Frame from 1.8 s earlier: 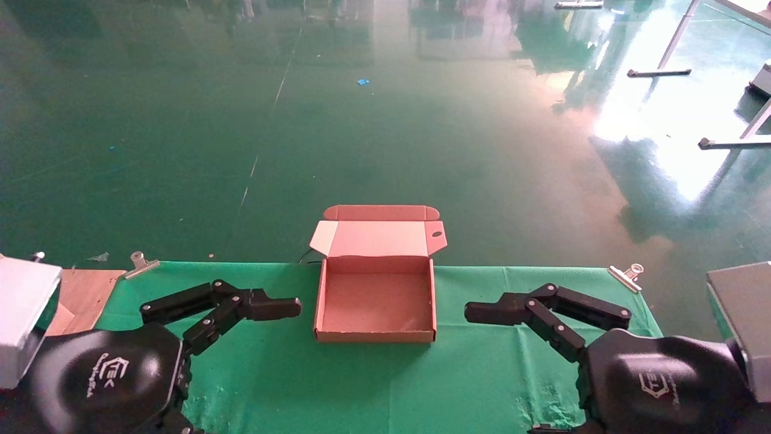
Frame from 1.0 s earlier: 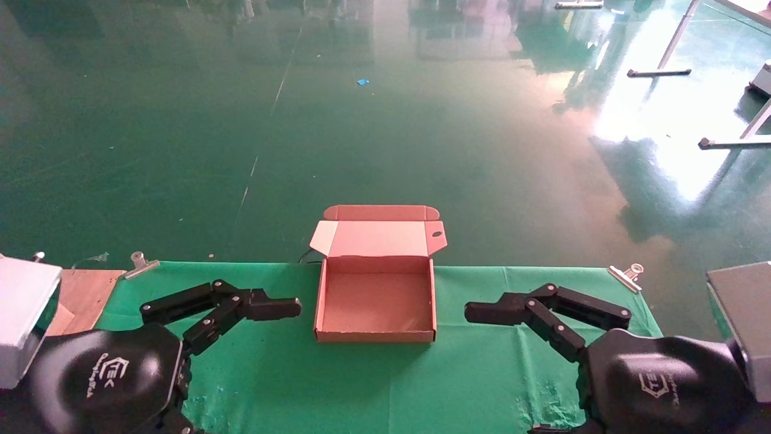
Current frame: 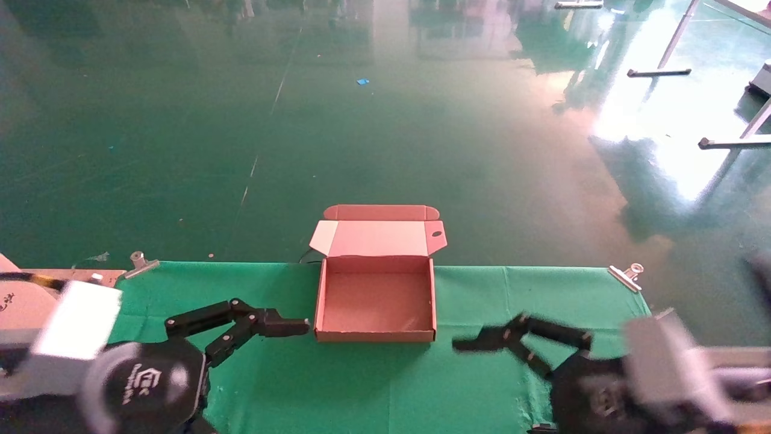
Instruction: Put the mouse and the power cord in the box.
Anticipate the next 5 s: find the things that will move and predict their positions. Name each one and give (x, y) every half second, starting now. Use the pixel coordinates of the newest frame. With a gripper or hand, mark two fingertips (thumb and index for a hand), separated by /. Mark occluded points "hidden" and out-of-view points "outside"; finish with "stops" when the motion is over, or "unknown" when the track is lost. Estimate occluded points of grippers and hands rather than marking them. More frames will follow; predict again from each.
black wired mouse: hidden hidden hidden hidden hidden hidden hidden hidden (564, 432) (552, 357) (508, 306)
bundled black power cord: hidden hidden hidden hidden hidden hidden hidden hidden (240, 430) (251, 342) (283, 280)
hand on the left: outside outside outside outside outside outside outside outside (698, 236)/(716, 246) (584, 193)/(596, 201) (525, 153)/(527, 163)
robot's left gripper: (299, 432)/(299, 338) outside/(266, 387) outside/(231, 412) outside/(223, 419) outside/(217, 415) outside/(220, 417) outside/(221, 426) outside outside/(223, 422) (234, 352)/(239, 338) (283, 249)/(287, 236)
robot's right gripper: outside/(467, 381) outside/(507, 408) outside/(549, 404) outside/(548, 409) outside/(551, 409) outside/(557, 411) outside/(561, 422) outside (563, 421)/(561, 417) (526, 335)/(524, 331) (468, 222)/(467, 218)

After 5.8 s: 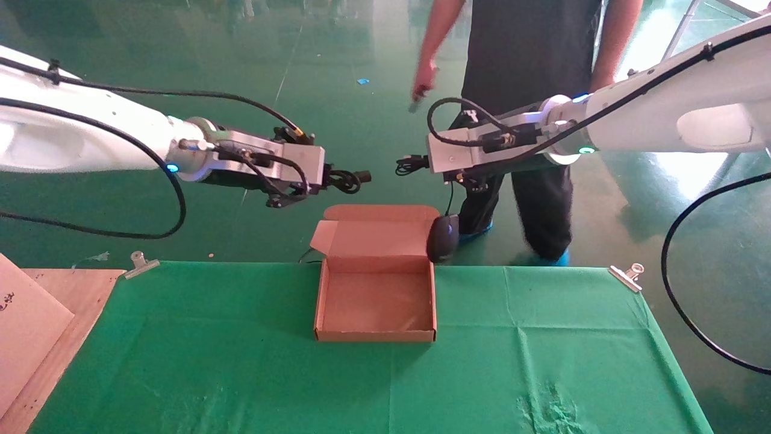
black wired mouse: (438, 225) (440, 239) (443, 254) (443, 262) (426, 266) (383, 267) (375, 285) (375, 303) (379, 306) (383, 309) (385, 310)
bundled black power cord: (335, 180) (359, 220) (383, 261) (397, 283) stops
hand on the left: (431, 88)/(417, 101) (492, 92)/(473, 107) (552, 96)/(528, 112) (567, 93)/(542, 108) (557, 88)/(534, 100) stops
hand on the right: (585, 111)/(590, 125) (635, 105)/(638, 120) (684, 99)/(687, 114) (704, 101)/(706, 117) (700, 111)/(701, 127) (689, 124)/(689, 140) (685, 125)/(684, 140) stops
robot's left gripper: (323, 191)/(326, 179) (370, 224)/(373, 212) (388, 271)/(391, 262) (386, 277)/(390, 265) (383, 272)/(386, 251) (338, 266)/(331, 228) (297, 269)/(283, 220) (293, 268)/(278, 218) (297, 268)/(281, 217) (307, 269)/(286, 214) (309, 282)/(288, 219)
robot's right gripper: (435, 176)/(435, 172) (441, 186)/(440, 182) (442, 215)/(441, 211) (444, 225)/(443, 221) (432, 231)/(431, 227) (387, 237)/(386, 233) (366, 275)/(365, 271) (380, 278)/(379, 274) (379, 287)/(376, 275) (369, 322)/(372, 289) (376, 344)/(388, 290)

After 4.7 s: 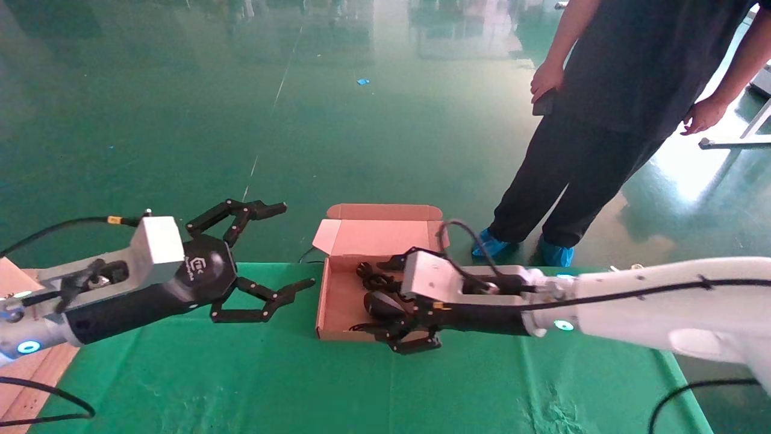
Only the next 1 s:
robot's left gripper: (309, 272)/(287, 214) (307, 295)/(289, 227) (299, 358)/(291, 269)
robot's right gripper: (369, 333)/(376, 290) (386, 351)/(400, 291) (433, 392)/(443, 310)

